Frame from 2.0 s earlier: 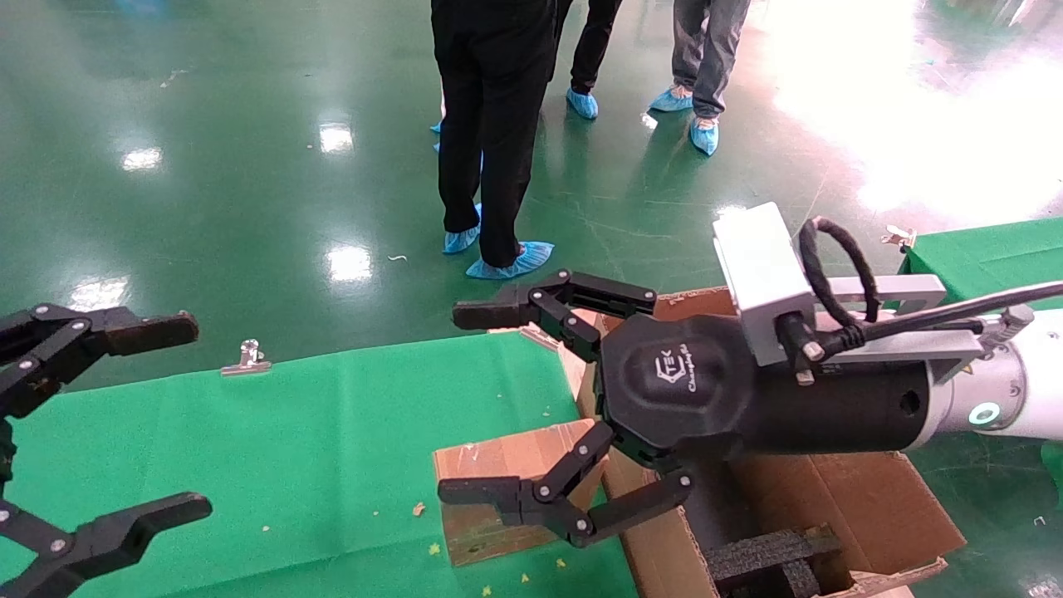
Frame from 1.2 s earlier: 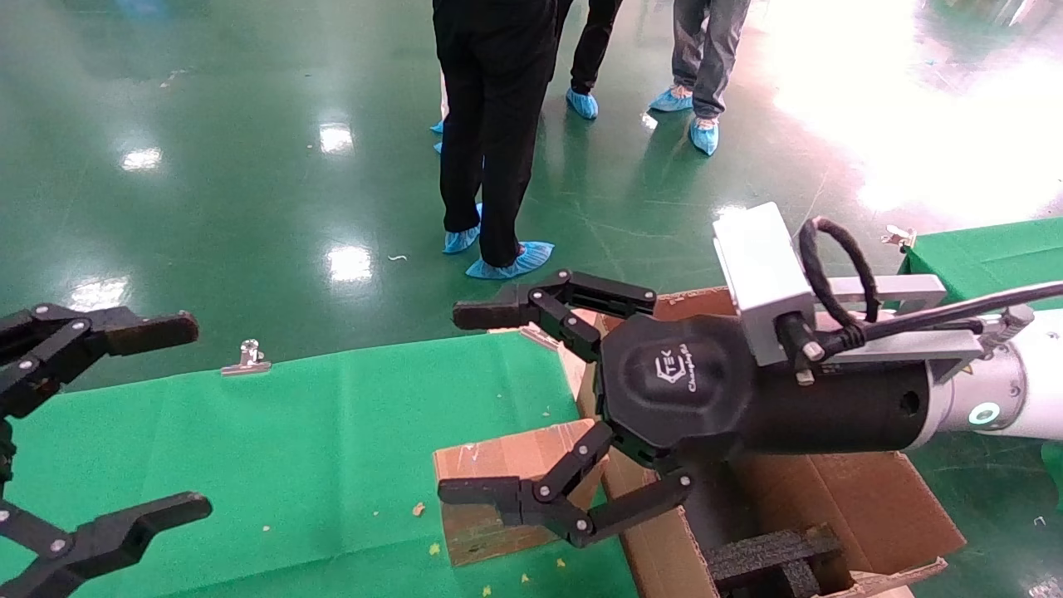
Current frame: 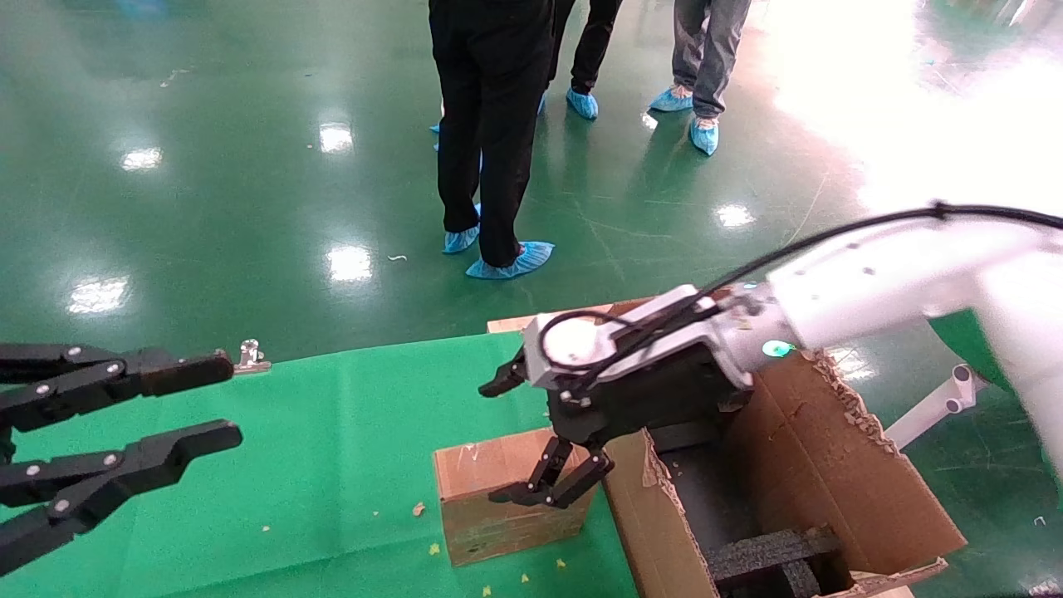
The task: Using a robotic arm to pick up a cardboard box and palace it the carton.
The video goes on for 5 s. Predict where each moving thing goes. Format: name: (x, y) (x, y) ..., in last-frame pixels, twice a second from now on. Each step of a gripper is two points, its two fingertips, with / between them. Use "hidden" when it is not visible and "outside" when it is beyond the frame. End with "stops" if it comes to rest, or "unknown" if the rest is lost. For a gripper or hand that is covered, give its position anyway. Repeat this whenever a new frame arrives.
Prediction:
small brown cardboard box: (518, 492) (518, 492) (518, 492) (518, 492) (517, 484) (510, 447) (500, 321) (590, 256) (771, 316) (829, 382) (841, 413)
robot's left gripper: (106, 459)/(100, 393) (110, 432)/(109, 415) (110, 429)/(109, 417) (108, 448)/(104, 400) (96, 483)/(87, 376) (76, 515)/(67, 361) (68, 525)/(59, 356) stops
robot's right gripper: (494, 490)/(482, 408) (527, 492)/(501, 421) (542, 488)/(511, 422) (536, 488)/(509, 426) (529, 483)/(508, 436) (515, 458)/(505, 435) (512, 318)/(506, 300) (610, 244)/(608, 225) (759, 288)/(758, 271) (839, 369)/(839, 355) (840, 369)/(847, 362)

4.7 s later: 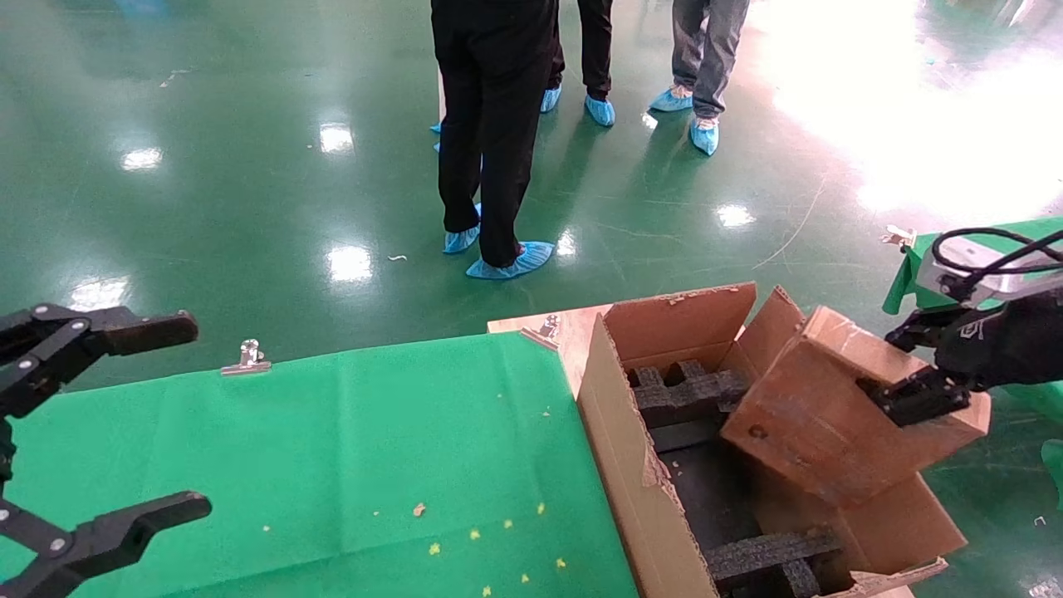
small brown cardboard box: (852, 409) (834, 416) (816, 424) (809, 427) (809, 428) (804, 435) (792, 444) (786, 457) (783, 467) (777, 471) (769, 475)
robot's right gripper: (845, 371)/(848, 360) (831, 379)/(839, 373) (822, 390)/(831, 386) (824, 386)/(833, 383) (820, 391)/(830, 388) (809, 398)/(818, 395) (791, 409)/(800, 406) (784, 437)/(793, 433) (781, 450)/(789, 446) (778, 454)/(788, 449) (774, 452)/(796, 442)

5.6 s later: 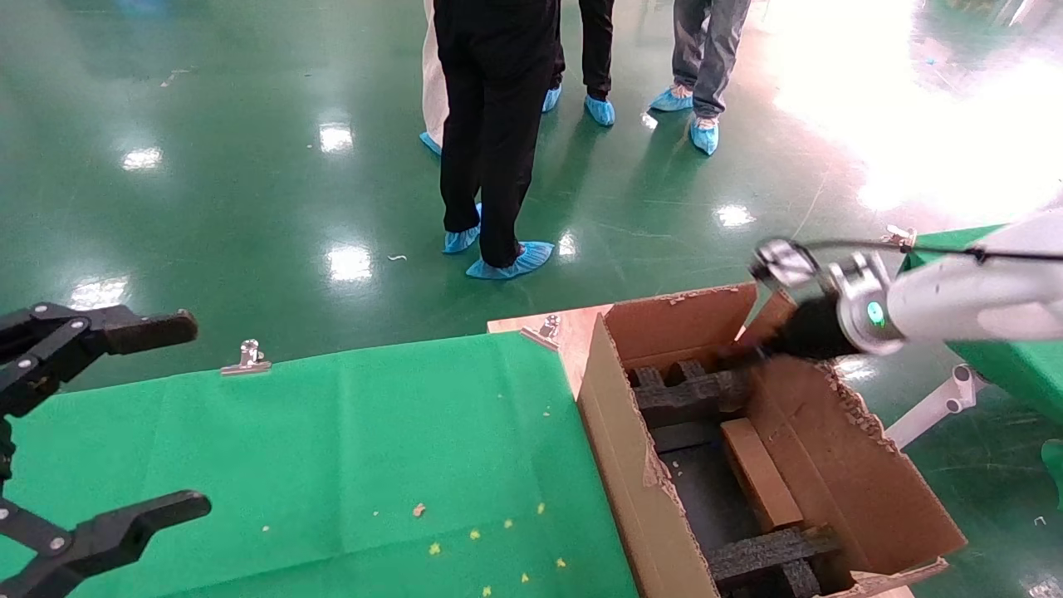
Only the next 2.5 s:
robot's right gripper: (727, 378)/(767, 358) (616, 335)/(655, 300) (562, 351)/(598, 309) (513, 368)/(547, 318) (452, 393)/(481, 326) (422, 423)/(444, 329)

